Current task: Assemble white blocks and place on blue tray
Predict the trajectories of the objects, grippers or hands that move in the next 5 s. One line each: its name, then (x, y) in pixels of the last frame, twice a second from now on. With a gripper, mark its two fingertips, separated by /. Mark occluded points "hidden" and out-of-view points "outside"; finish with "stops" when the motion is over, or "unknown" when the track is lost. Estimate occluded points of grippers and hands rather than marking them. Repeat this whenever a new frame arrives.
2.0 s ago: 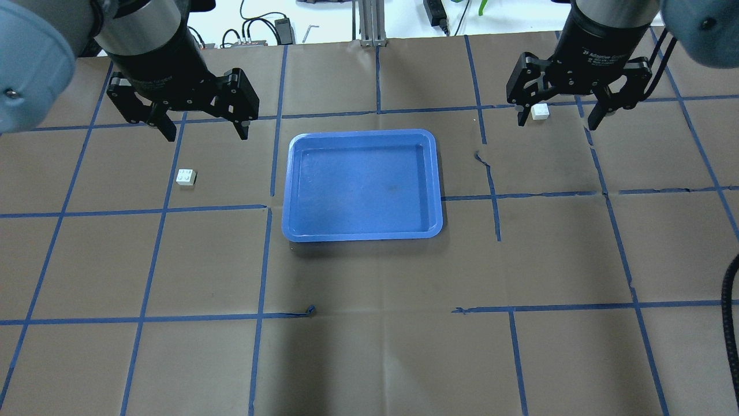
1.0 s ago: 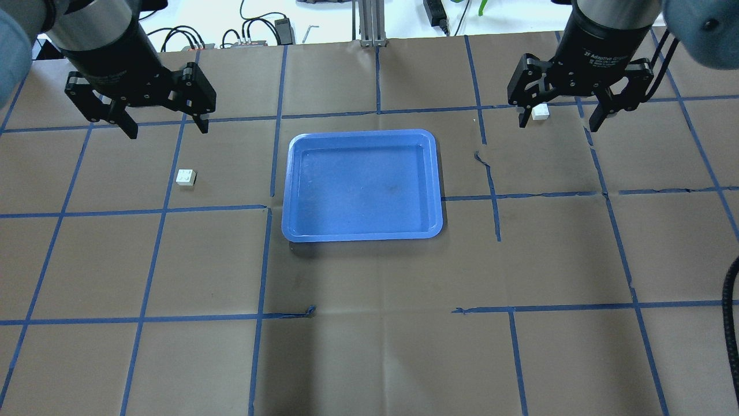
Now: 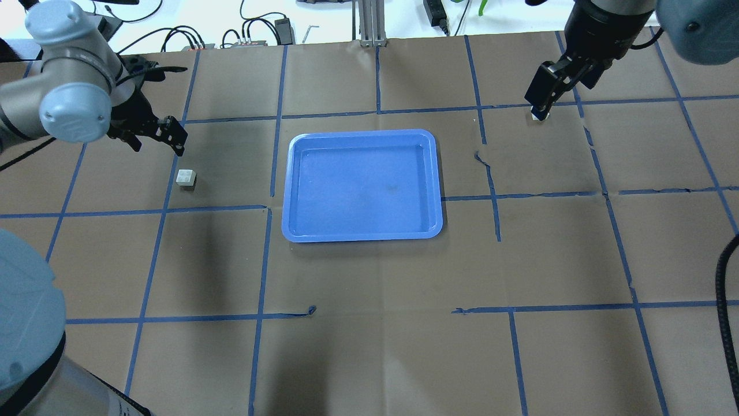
white block: (186, 178) (186, 178) (186, 178) (182, 174) (221, 154) hidden (349, 186) (357, 194) stops
white block: (539, 112) (539, 112) (539, 112) (539, 112) (539, 112) (539, 112) (539, 112) (539, 112) (539, 114) (544, 109) (542, 90)
robot's left gripper: (140, 148)/(180, 151) (163, 169)/(198, 173) (168, 177)/(201, 181) (177, 178)/(191, 180) (214, 160)/(227, 164) (308, 166)/(318, 176) (341, 181)/(345, 194) (351, 189)/(352, 203) (351, 192)/(352, 208) (343, 160)/(347, 197) (287, 141)/(296, 185)
robot's right gripper: (540, 115)/(584, 86) (597, 99)/(604, 57) (615, 61)/(599, 25) (594, 69)/(578, 35) (572, 87)/(562, 55) (556, 104)/(549, 74) (550, 118)/(542, 89) (547, 125)/(539, 98) (541, 120)/(537, 108) (544, 114)/(541, 103) (540, 99)/(537, 87)

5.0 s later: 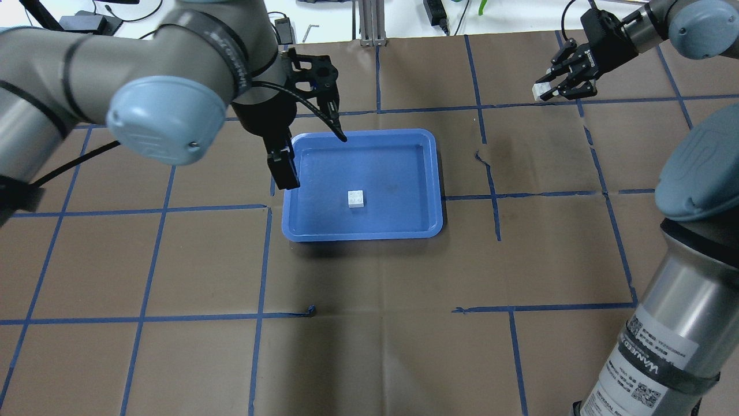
white block: (542, 90) (496, 103) (442, 125) (403, 153) (389, 178) (379, 190) (371, 197) stops
robot's left gripper: (287, 141)/(296, 185) (227, 139)/(261, 176) (196, 136)/(253, 149) (193, 137)/(252, 143) (192, 136)/(252, 141) (191, 134)/(251, 140) (191, 130)/(250, 136) (190, 127)/(250, 132) (181, 124)/(240, 128) (163, 119)/(223, 121) (165, 117)/(226, 119)
robot's right gripper: (540, 99)/(537, 87) (496, 109)/(493, 96) (436, 133)/(436, 120) (395, 160)/(397, 147) (386, 186)/(388, 172) (375, 197)/(376, 182) (368, 203)/(369, 189) stops

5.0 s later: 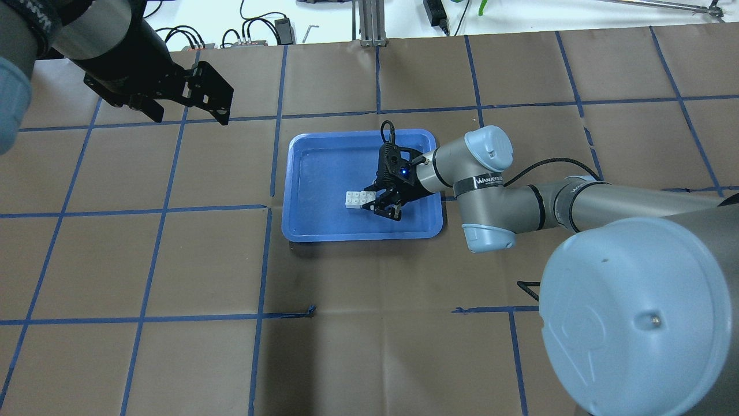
robot's right gripper: (366, 206)/(367, 192) (365, 207)/(366, 193) (365, 208)/(367, 194) (365, 206)/(366, 192) (365, 207)/(366, 193) (365, 208)/(366, 194) (365, 209)/(366, 192) (365, 209)/(367, 189) (370, 192)/(378, 157) (399, 174)/(412, 141) (462, 164)/(484, 137)

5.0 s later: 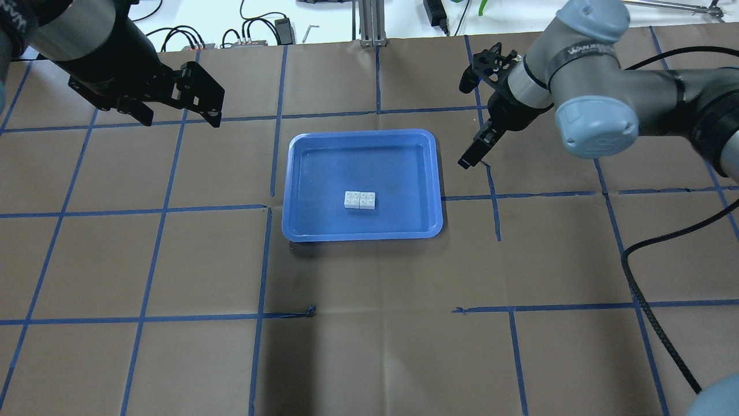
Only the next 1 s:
robot's right gripper: (462, 164)/(484, 137) (504, 148)/(546, 134) (521, 131)/(579, 129)

